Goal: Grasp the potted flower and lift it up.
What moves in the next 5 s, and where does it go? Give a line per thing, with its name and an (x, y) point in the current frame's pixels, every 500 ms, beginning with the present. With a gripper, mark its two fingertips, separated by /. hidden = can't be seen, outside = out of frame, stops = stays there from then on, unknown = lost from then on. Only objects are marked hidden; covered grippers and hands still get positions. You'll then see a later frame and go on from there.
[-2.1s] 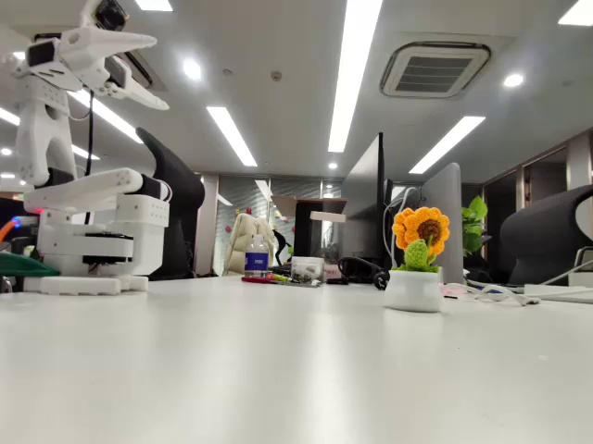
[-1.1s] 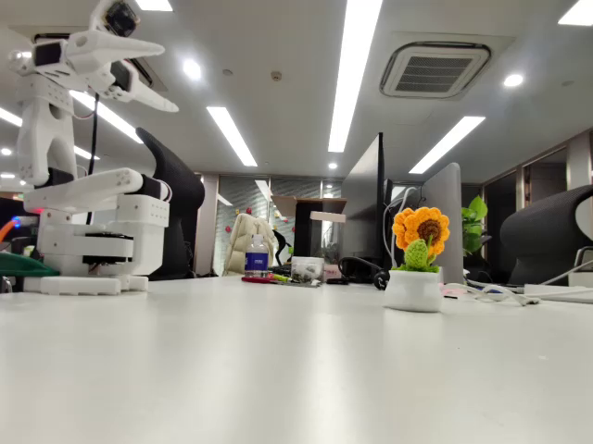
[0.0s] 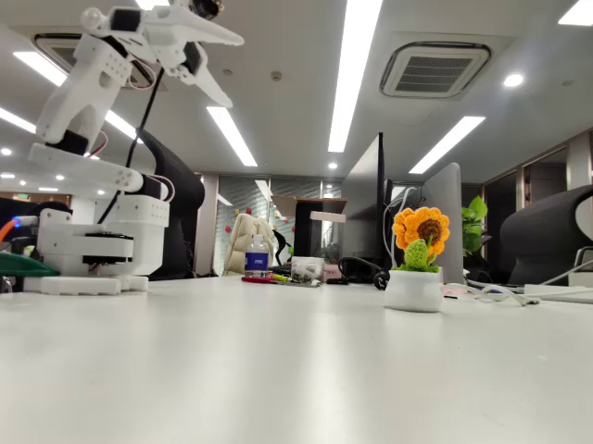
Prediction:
crochet sunflower in white pot: (417, 262) (417, 262) (417, 262) (417, 262) (417, 262) (417, 262) (417, 262) (417, 262) (417, 262) (419, 262) (415, 247)
gripper: (237, 45)/(256, 87) (288, 78)/(297, 116) (353, 121)/(347, 151) (400, 166)/(384, 187) (429, 198)/(409, 213) (453, 225)/(427, 236) (453, 240)/(427, 249) (453, 240)/(427, 249) (457, 249)/(440, 253) (442, 256)/(441, 256) (440, 256)/(439, 256)

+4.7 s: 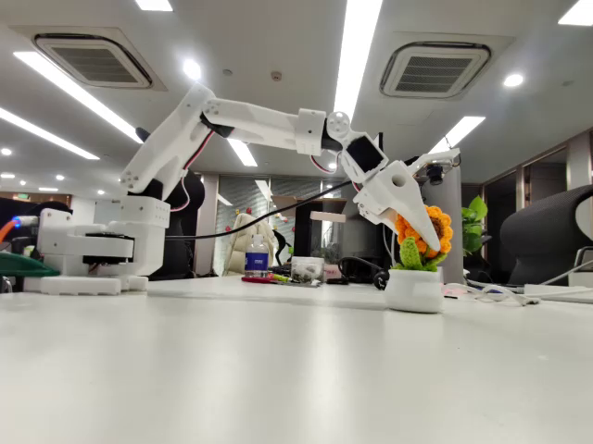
crochet sunflower in white pot: (418, 262) (412, 237) (371, 140) (299, 70) (225, 56) (195, 63) (186, 68) (178, 72) (172, 73) (168, 74) (165, 74)
gripper: (440, 257)/(439, 257) (436, 239)/(435, 239) (401, 127)/(400, 128) (312, 37)/(312, 38) (220, 32)/(220, 33) (189, 45)/(190, 47) (180, 52)/(180, 54) (177, 54)/(178, 55) (173, 52)/(174, 53) (165, 51)/(166, 52) (163, 52)/(164, 53)

